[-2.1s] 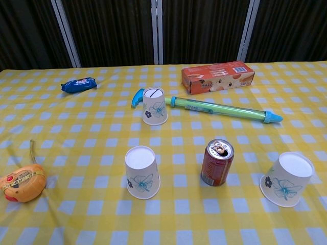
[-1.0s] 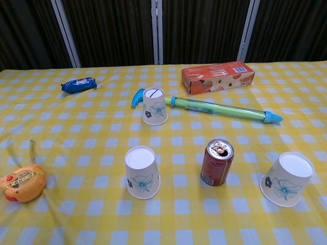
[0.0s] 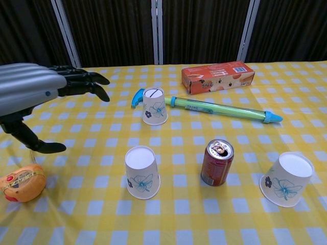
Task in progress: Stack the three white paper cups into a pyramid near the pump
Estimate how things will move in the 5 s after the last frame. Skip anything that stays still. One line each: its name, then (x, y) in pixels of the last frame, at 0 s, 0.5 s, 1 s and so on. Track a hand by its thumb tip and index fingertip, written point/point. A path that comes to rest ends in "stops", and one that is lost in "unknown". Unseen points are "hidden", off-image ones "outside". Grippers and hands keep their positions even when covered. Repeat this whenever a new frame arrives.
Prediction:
white paper cup with blue flower: (143, 173) (143, 173) (143, 173) (143, 172) (145, 166) (163, 135) (183, 113) (190, 107) (186, 104) (182, 104) (180, 105)
left robot hand: (64, 148)/(108, 101) (109, 167)/(150, 131) (124, 170)/(158, 140) (131, 175)/(159, 151) (133, 167)/(156, 148) (153, 136)/(174, 117) (176, 113)/(192, 96) (187, 106)/(199, 92) (184, 102)/(195, 89) (180, 99)/(194, 79) (178, 95)/(197, 62)

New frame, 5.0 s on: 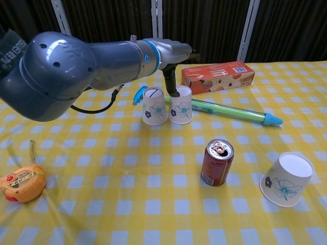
white paper cup with blue flower: (287, 180) (287, 180) (287, 180) (287, 180) (287, 180) (287, 180) (285, 177) (281, 155) (261, 82) (199, 69) (175, 70)
left robot hand: (178, 95)/(197, 62) (127, 63)/(146, 12) (26, 89)/(46, 29) outside outside outside outside outside outside outside outside
right robot hand: outside outside outside outside (323, 185)/(299, 138) (314, 186)/(283, 146) (307, 180)/(282, 148) (299, 156)/(279, 129) (277, 81)/(263, 55) (209, 66)/(200, 44) (181, 66)/(174, 47)

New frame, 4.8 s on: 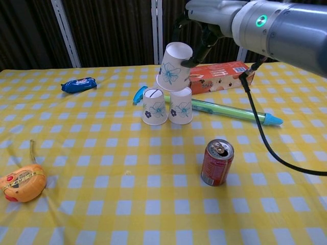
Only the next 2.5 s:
white paper cup with blue flower: (175, 67) (176, 73) (175, 77) stops
right robot hand: (182, 64)/(174, 43) (180, 70)/(174, 52) (180, 75)/(173, 55) (181, 76)/(173, 53) (196, 74)/(182, 38) (237, 67)/(221, 21)

